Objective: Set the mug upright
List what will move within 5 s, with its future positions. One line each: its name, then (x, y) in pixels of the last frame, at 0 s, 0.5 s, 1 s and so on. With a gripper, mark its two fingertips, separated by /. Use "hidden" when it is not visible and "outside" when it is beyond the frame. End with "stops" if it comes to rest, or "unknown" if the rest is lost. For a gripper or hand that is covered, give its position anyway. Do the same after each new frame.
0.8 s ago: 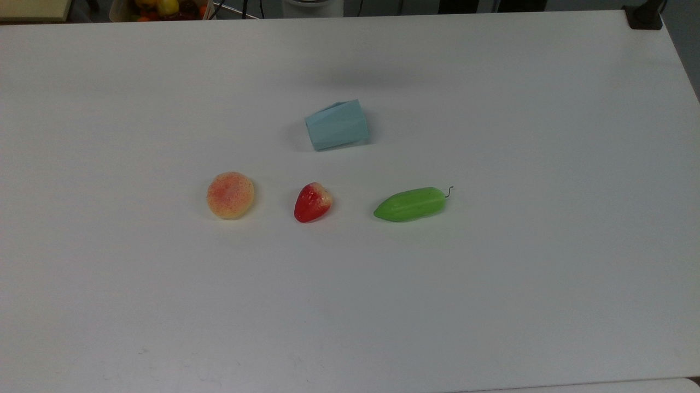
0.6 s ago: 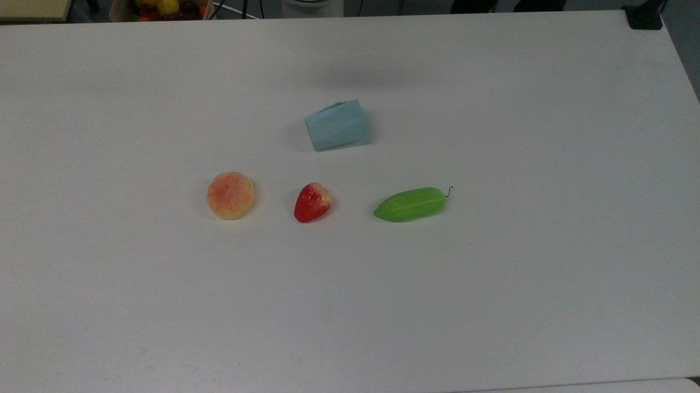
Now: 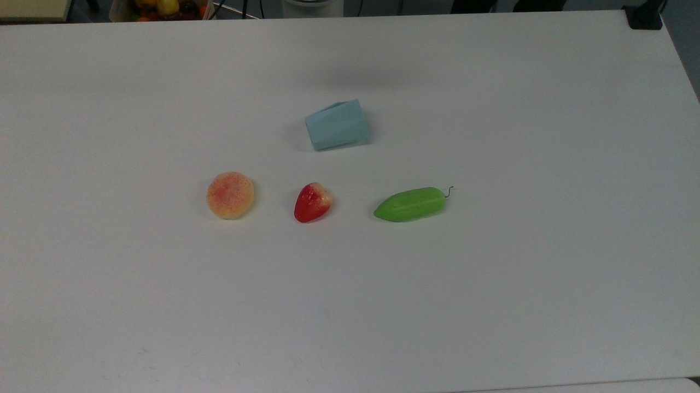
teal faceted mug: (338, 126) (338, 126) (338, 126) (338, 126) (338, 126) (338, 126) (338, 126) (337, 126) (335, 125) (339, 119) (365, 99)
gripper: outside outside outside (364, 24)/(419, 17) (374, 73)/(420, 79) (348, 92)/(386, 103) (332, 99)/(365, 111) (321, 112)/(344, 122) (322, 116)/(331, 120) (322, 114)/(324, 116) (351, 100)/(354, 101)

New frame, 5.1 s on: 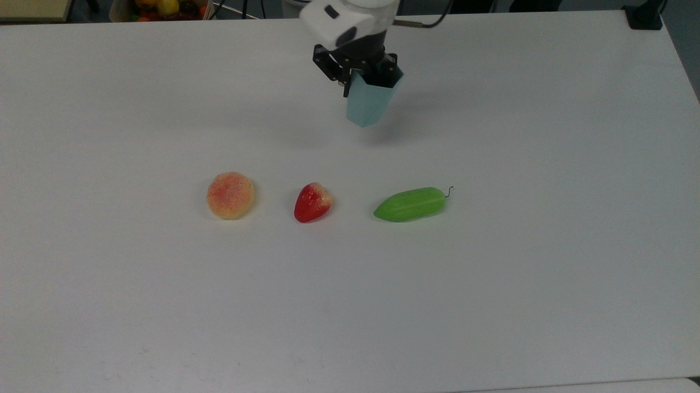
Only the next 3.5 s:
teal faceted mug: (372, 93) (314, 83) (286, 110) (284, 131) stops
gripper: (347, 93)/(351, 93) (294, 90)/(298, 89) (267, 120)/(271, 119) (266, 142)/(270, 141) (254, 143)/(283, 140) (237, 99)/(290, 91) (277, 20)/(335, 19) outside

